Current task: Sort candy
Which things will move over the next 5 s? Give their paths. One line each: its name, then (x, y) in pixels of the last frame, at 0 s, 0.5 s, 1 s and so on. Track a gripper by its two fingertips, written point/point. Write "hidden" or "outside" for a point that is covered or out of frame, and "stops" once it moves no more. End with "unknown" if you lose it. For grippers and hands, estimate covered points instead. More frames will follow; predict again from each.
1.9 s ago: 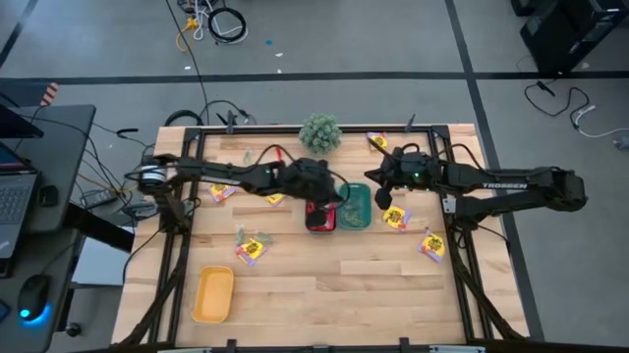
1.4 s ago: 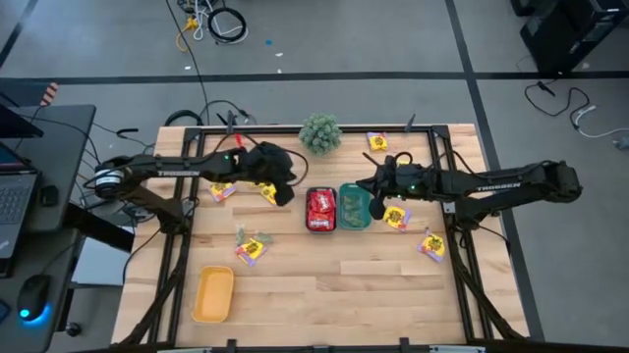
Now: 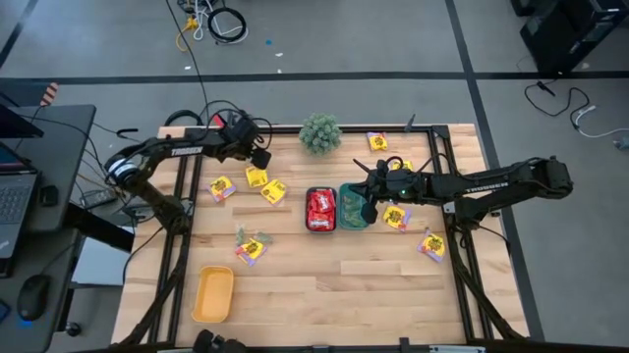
robot's left gripper: (248, 149)/(260, 155) (247, 151)/(257, 156) (259, 149)/(259, 149) (294, 153)/(294, 153) (331, 194)/(331, 194) (357, 204)/(357, 204) (358, 202)/(358, 202) (361, 205)/(361, 205) (361, 207)/(361, 212) (360, 201)/(360, 208) (350, 199)/(350, 199)
robot's right gripper: (349, 188)/(349, 188) (349, 188)/(349, 188) (349, 189)/(349, 188) (359, 182)/(359, 182) (366, 170)/(366, 170) (369, 165)/(369, 164) stops

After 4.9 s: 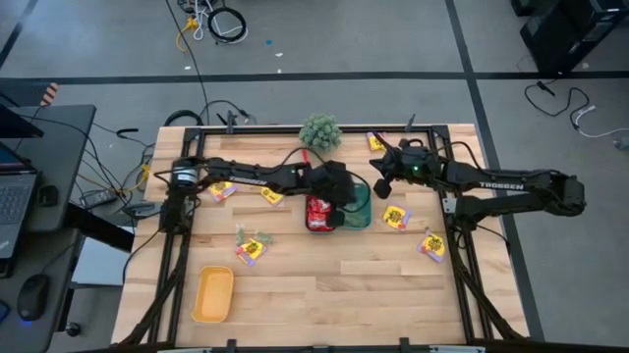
robot's left gripper: (355, 200)/(355, 200) (313, 205)/(313, 205) (274, 224)/(274, 224) (264, 238)/(264, 239) (267, 236)/(265, 244) (267, 237)/(266, 239) (291, 219)/(291, 219) (332, 208)/(332, 208) (354, 199)/(354, 199) (356, 195)/(356, 201) (356, 192)/(357, 201)
robot's right gripper: (370, 163)/(370, 163) (359, 176)/(359, 176) (353, 191)/(353, 191) (344, 200)/(344, 200) (344, 199)/(344, 199) (345, 199)/(345, 199) (350, 196)/(350, 196) (368, 177)/(368, 177) (376, 168)/(376, 168) stops

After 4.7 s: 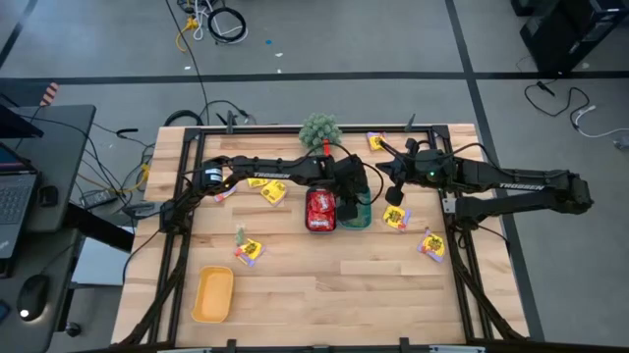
robot's left gripper: (359, 192)/(359, 200) (354, 192)/(355, 201) (349, 198)/(349, 198) (357, 206)/(357, 206) (305, 210)/(305, 210) (259, 227)/(259, 227) (236, 239)/(238, 241) (233, 234)/(239, 240) (243, 225)/(247, 229) (251, 223)/(255, 227) (254, 223)/(260, 231)
robot's right gripper: (376, 166)/(376, 166) (376, 167)/(376, 167) (376, 169)/(376, 169) (373, 175)/(373, 175) (358, 182)/(358, 182) (345, 193)/(346, 193) (336, 202)/(337, 201) stops

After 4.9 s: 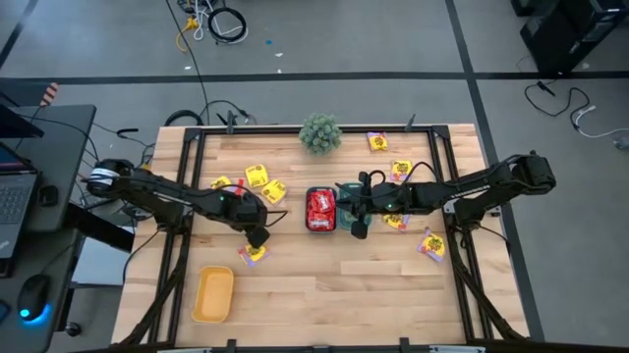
robot's left gripper: (253, 222)/(260, 230) (255, 224)/(259, 232) (275, 221)/(275, 221) (320, 203)/(320, 203) (353, 204)/(353, 204) (353, 202)/(353, 205) (354, 203)/(354, 211) (349, 207)/(349, 208) (337, 216)/(337, 216) (284, 237)/(284, 237) (257, 249)/(258, 253)
robot's right gripper: (335, 205)/(335, 204) (336, 206)/(336, 204) (338, 204)/(338, 202) (359, 184)/(360, 183) (372, 169)/(373, 168) (374, 167)/(375, 165) (373, 167)/(375, 165) (373, 167)/(374, 165) (358, 186)/(358, 186) (349, 198)/(349, 198) (345, 199)/(345, 199)

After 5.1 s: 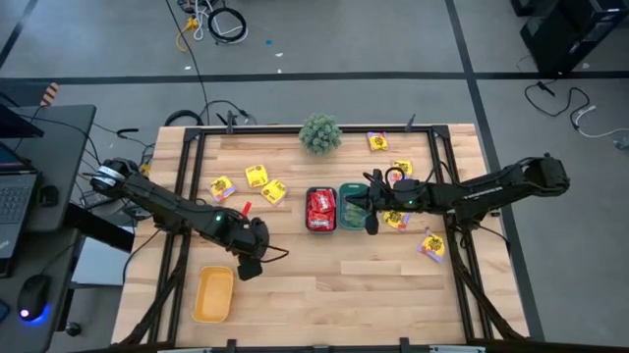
yellow plastic tray: (213, 294) (213, 294) (213, 294) (213, 294) (213, 294) (214, 294) (220, 286) (233, 267) (256, 239) (272, 225) (275, 223)
robot's left gripper: (255, 250)/(256, 255) (250, 246)/(253, 254) (251, 246)/(251, 247) (251, 267)/(251, 267) (227, 285)/(227, 285) (219, 289)/(219, 289) (228, 278)/(228, 278) (241, 262)/(241, 262) (264, 233)/(264, 233) (281, 217)/(282, 218) (273, 210)/(278, 217)

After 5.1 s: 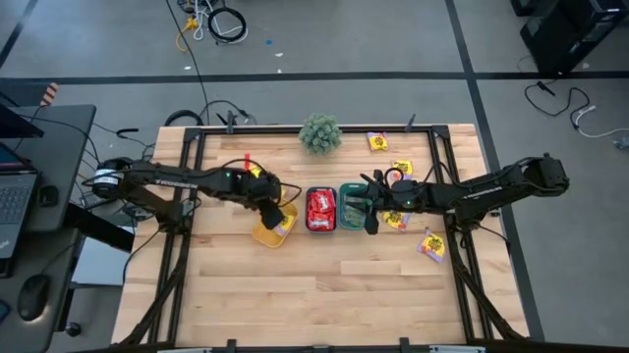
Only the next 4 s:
yellow candy packet: (273, 192) (273, 192) (273, 192) (273, 190) (273, 187) (273, 185) (270, 188) (271, 205) (275, 217)
robot's left gripper: (270, 200)/(276, 208) (264, 181)/(265, 182) (261, 186)/(262, 191) (263, 187)/(265, 194) (262, 189)/(264, 194) (268, 182)/(268, 182) (264, 178)/(264, 178) (262, 214)/(262, 214) (263, 223)/(263, 223)

